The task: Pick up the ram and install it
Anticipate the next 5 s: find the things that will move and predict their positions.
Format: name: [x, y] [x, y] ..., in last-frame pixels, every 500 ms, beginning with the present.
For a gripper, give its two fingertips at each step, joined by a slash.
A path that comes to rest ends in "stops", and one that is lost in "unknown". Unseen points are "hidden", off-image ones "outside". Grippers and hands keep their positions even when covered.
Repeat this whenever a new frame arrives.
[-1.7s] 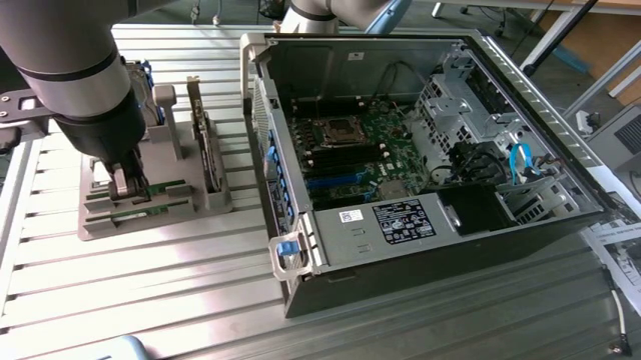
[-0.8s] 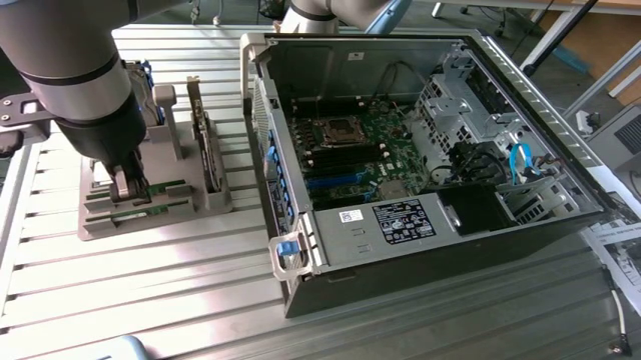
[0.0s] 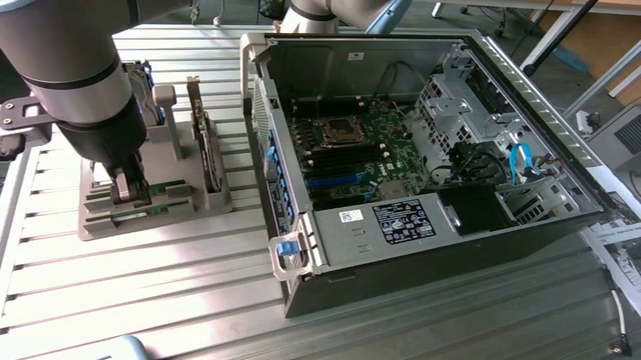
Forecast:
gripper: [133, 210]/[130, 220] [132, 211]/[129, 222] [130, 215]/[127, 226] [130, 216]/[127, 228] [131, 218]/[128, 229] [131, 220]/[128, 231] [132, 221]/[129, 232] stops

